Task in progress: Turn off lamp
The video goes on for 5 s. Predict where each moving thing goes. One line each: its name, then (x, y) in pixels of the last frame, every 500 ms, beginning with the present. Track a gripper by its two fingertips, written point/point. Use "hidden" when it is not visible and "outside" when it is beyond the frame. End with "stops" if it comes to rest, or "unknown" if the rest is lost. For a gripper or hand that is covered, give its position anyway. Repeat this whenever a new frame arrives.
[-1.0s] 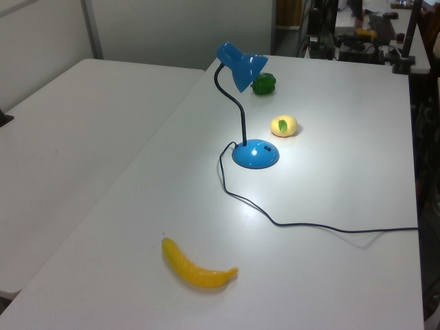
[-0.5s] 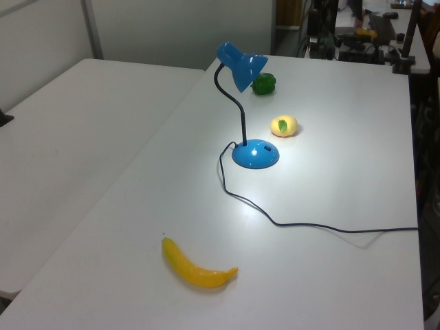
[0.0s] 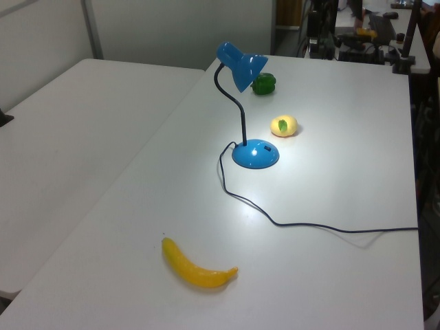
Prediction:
gripper: (323, 38)/(314, 51) (321, 44)/(316, 53) (319, 51)/(318, 51) (314, 71)/(314, 71) (309, 100)/(309, 100) (300, 121)/(300, 121) (287, 137)/(287, 137) (276, 144)/(276, 144) (272, 146)/(272, 146) stops

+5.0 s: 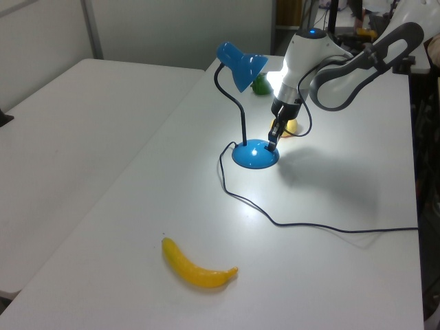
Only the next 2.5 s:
gripper: (271, 149)/(271, 149) (272, 149)/(272, 149) (273, 151)/(273, 151) (292, 145)/(292, 146) (302, 106)/(302, 106) (308, 71)/(308, 71)

